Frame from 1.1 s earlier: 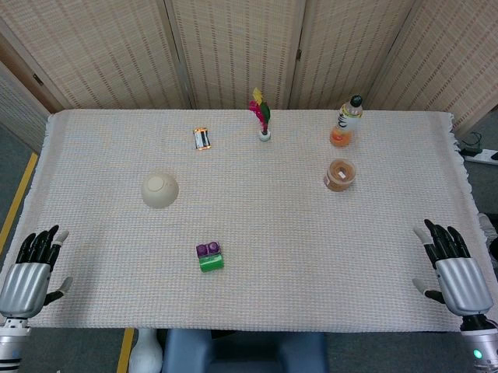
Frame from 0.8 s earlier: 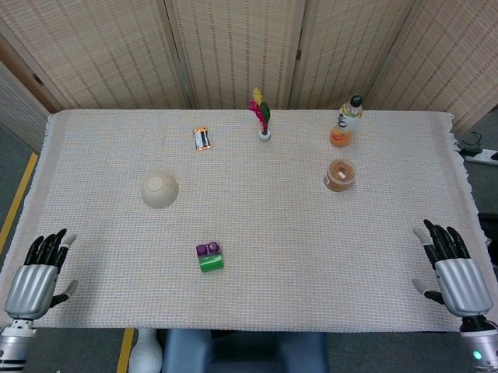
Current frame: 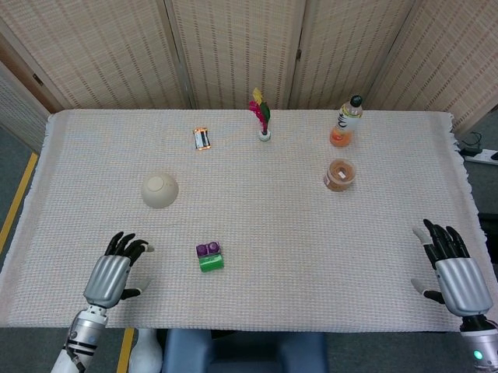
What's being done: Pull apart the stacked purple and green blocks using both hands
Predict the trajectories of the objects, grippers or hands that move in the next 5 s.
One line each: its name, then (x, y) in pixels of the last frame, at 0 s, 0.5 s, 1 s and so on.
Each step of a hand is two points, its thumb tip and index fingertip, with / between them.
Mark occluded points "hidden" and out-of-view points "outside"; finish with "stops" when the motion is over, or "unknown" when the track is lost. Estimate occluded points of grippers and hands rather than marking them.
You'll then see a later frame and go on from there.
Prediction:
purple block: (208, 249) (208, 249) (208, 249) (208, 249) (208, 248) (207, 245) (208, 243) (211, 239) (214, 233) (224, 234) (228, 236)
green block: (211, 262) (211, 262) (211, 262) (211, 262) (211, 261) (211, 258) (215, 255) (220, 251) (224, 246) (233, 246) (236, 248)
left robot hand: (149, 280)/(153, 249) (185, 278)/(191, 246) (202, 267)/(205, 238) (208, 262)/(211, 238) (207, 258)/(209, 237) (207, 254)/(208, 235) (209, 252)/(210, 233) (212, 249)/(213, 229) (215, 243)/(216, 222) (225, 244)/(226, 222) (229, 246)/(230, 225)
right robot hand: (412, 280)/(413, 228) (411, 278)/(412, 227) (412, 277)/(413, 225) (412, 276)/(414, 224) (412, 275)/(414, 223) (409, 275)/(411, 224) (377, 281)/(375, 229) (329, 278)/(322, 227) (281, 267)/(269, 218) (263, 264)/(252, 216) (250, 265)/(240, 217)

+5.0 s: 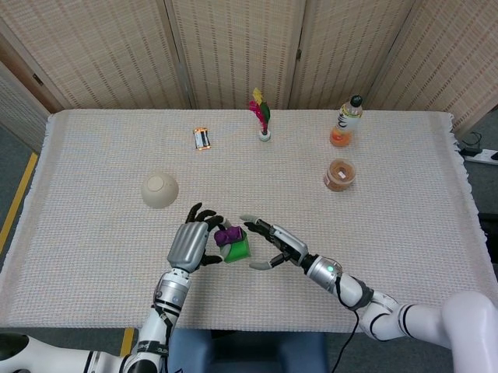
purple block: (228, 236) (229, 237) (230, 236) (223, 231) (205, 222) (189, 230) (188, 239) (198, 242) (203, 244) stops
green block: (236, 248) (237, 249) (237, 249) (242, 246) (255, 242) (307, 241) (329, 249) (322, 246) (321, 221) stops
left robot hand: (229, 246)/(230, 225) (230, 246)/(231, 225) (230, 245)/(231, 224) (224, 241)/(224, 220) (205, 232)/(205, 212) (189, 239)/(190, 220) (187, 250)/(189, 231) (193, 252)/(196, 217) (171, 256)/(173, 213) (119, 274)/(120, 228) (89, 289)/(85, 242)
right robot hand: (250, 265)/(240, 217) (240, 263)/(235, 224) (237, 260)/(237, 225) (242, 259)/(243, 225) (257, 256)/(252, 226) (312, 254)/(301, 226) (335, 262)/(323, 235) (335, 264)/(316, 218) (350, 263)/(338, 215) (385, 272)/(383, 223) (398, 282)/(400, 232)

